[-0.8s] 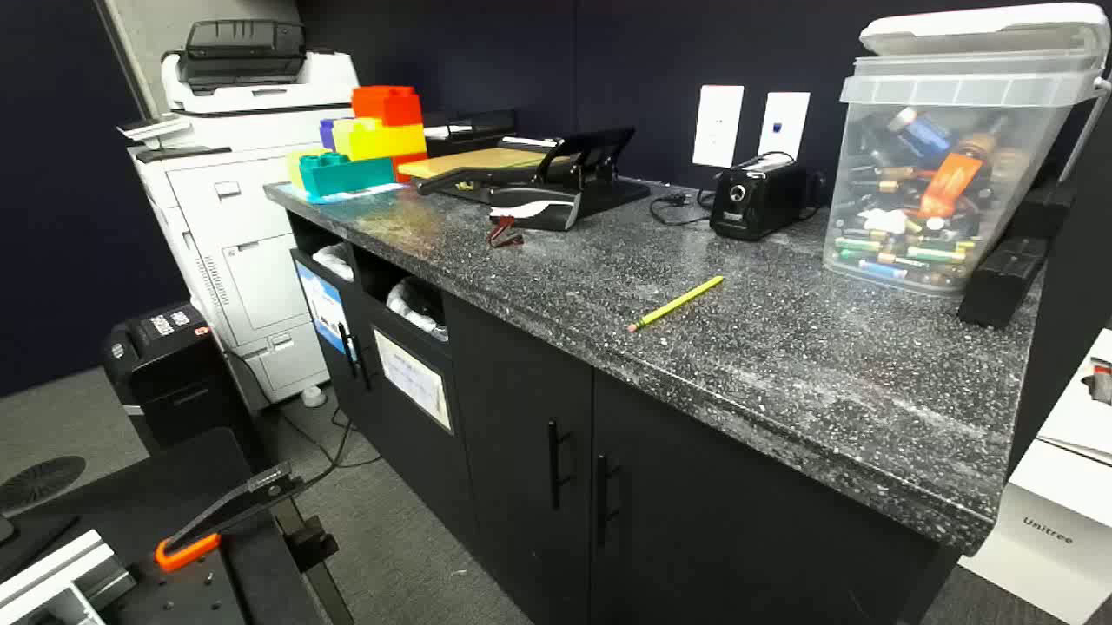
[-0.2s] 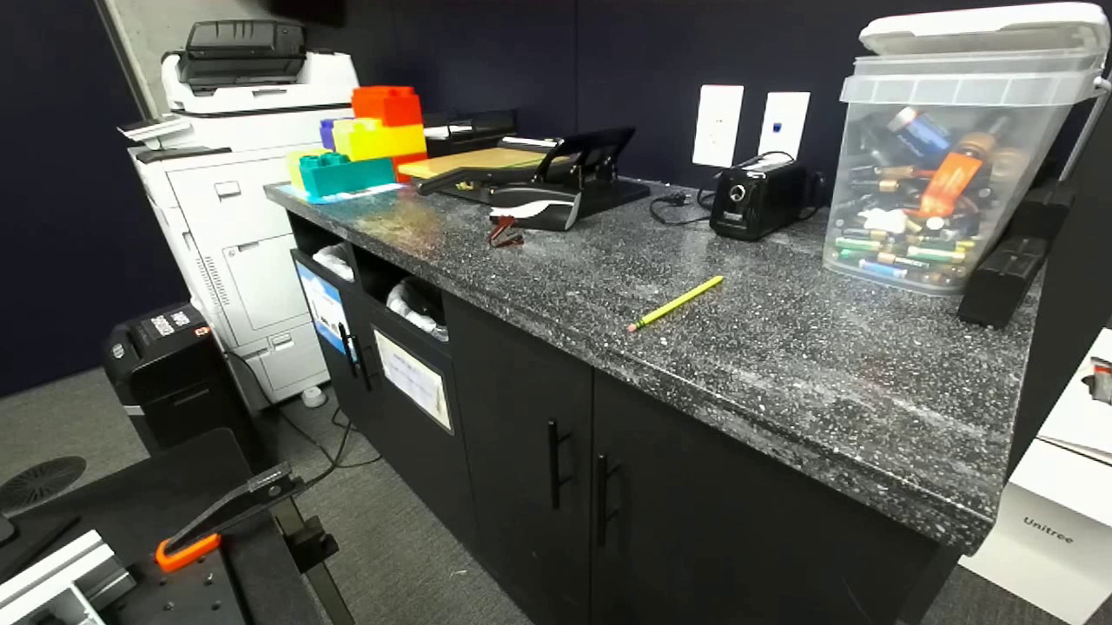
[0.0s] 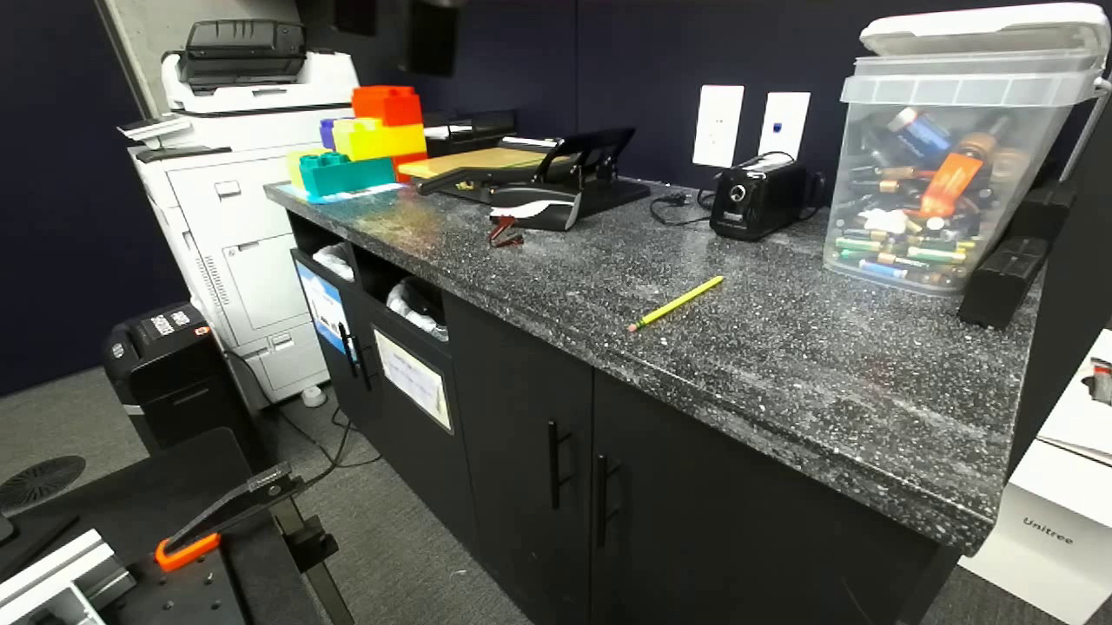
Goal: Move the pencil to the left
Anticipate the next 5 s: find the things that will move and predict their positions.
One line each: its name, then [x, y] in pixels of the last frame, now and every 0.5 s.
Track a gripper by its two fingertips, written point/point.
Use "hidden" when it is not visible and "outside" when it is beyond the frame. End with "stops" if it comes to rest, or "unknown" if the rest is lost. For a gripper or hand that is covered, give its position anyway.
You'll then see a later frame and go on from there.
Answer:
yellow pencil: [676, 304] [676, 304] [676, 304] [676, 304] [676, 304] [676, 304] [676, 304] [675, 303] [671, 266] [657, 161] [634, 178]
gripper: [427, 72]/[358, 35] [613, 105]/[538, 80] [698, 150]/[627, 127] [718, 232]/[652, 210] [713, 271]/[652, 248] [717, 295]/[657, 271] [714, 304]/[666, 284] [701, 300]/[686, 294] [696, 283]/[691, 281] [679, 130]/[673, 129] [658, 185]/[652, 183]

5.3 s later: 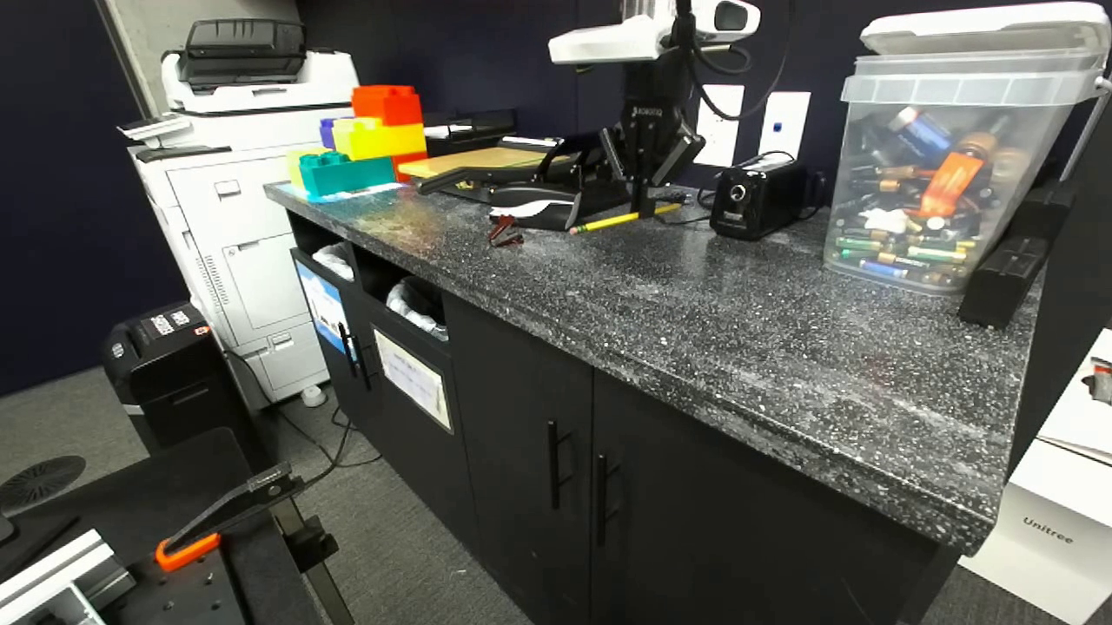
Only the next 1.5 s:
yellow pencil: [625, 219] [586, 242] [561, 261] [559, 267]
gripper: [647, 216]/[642, 215] [600, 241]/[595, 239] [578, 261]/[574, 259] [588, 257]/[566, 250]

